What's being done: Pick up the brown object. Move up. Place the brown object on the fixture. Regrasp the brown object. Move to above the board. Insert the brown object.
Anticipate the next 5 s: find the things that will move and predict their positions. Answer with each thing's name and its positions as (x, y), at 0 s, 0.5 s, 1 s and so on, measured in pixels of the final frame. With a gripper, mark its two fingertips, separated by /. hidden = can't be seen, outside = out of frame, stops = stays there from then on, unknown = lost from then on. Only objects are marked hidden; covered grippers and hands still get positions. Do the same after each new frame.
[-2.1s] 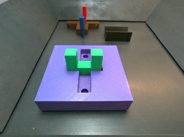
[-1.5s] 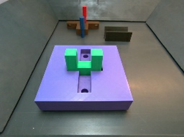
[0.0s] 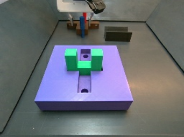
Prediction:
brown T-shaped block: (83, 27) (83, 27) (83, 27) (83, 27) (81, 27) (82, 27) (82, 26) (81, 23) (81, 16) (85, 10) (96, 0)
gripper: (89, 25)/(73, 25) (89, 28)/(74, 27) (89, 30)/(74, 30) (88, 32)/(73, 31) (85, 32)/(76, 32) (85, 32)/(78, 32) (85, 31)/(78, 31) (84, 31)/(77, 30) (83, 22)/(76, 21) (88, 14)/(81, 13) outside

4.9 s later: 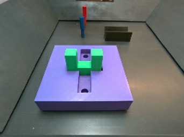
brown T-shaped block: (95, 0) (103, 0) (108, 4) (113, 8) (120, 13) (119, 21) (118, 27) (117, 29) stops
gripper: outside outside outside (118, 8)/(110, 8) (125, 12)/(116, 13) (125, 20)/(116, 21) (124, 27)/(115, 28) (123, 29)/(115, 29) (123, 29)/(114, 29) (131, 21)/(111, 22) (140, 9)/(119, 11)

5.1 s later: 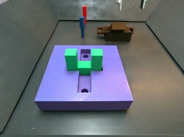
gripper: (142, 7)/(121, 10) (144, 4)/(123, 6) (146, 3)/(124, 3) (145, 2)/(123, 0) (136, 10)/(117, 9) (134, 14)/(115, 13) (134, 16)/(115, 15) (132, 16)/(112, 15) (130, 19)/(110, 19) (128, 24)/(109, 25) (126, 28)/(109, 28)

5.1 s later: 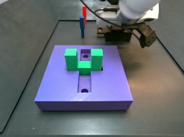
brown T-shaped block: (116, 29) (115, 29) (115, 29) (115, 28) (117, 22) (121, 0) hidden hidden hidden hidden hidden
gripper: (126, 28)/(108, 28) (120, 29)/(113, 29) (120, 29)/(112, 29) (120, 29)/(112, 28) (122, 23)/(114, 23) outside outside outside outside outside outside

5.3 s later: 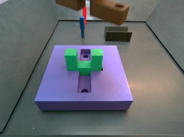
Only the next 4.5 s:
brown T-shaped block: (90, 3) (88, 15) (87, 27) (86, 39) (84, 43) (83, 49) (83, 54) (83, 62) (84, 65) (85, 67)
gripper: outside (89, 10)/(81, 5) (86, 20)/(82, 14) (85, 27)/(85, 20) (84, 32)/(85, 25) (83, 39)/(84, 32) (84, 43)/(85, 36) (83, 54)/(84, 46) (84, 56)/(84, 48) (85, 60)/(86, 52)

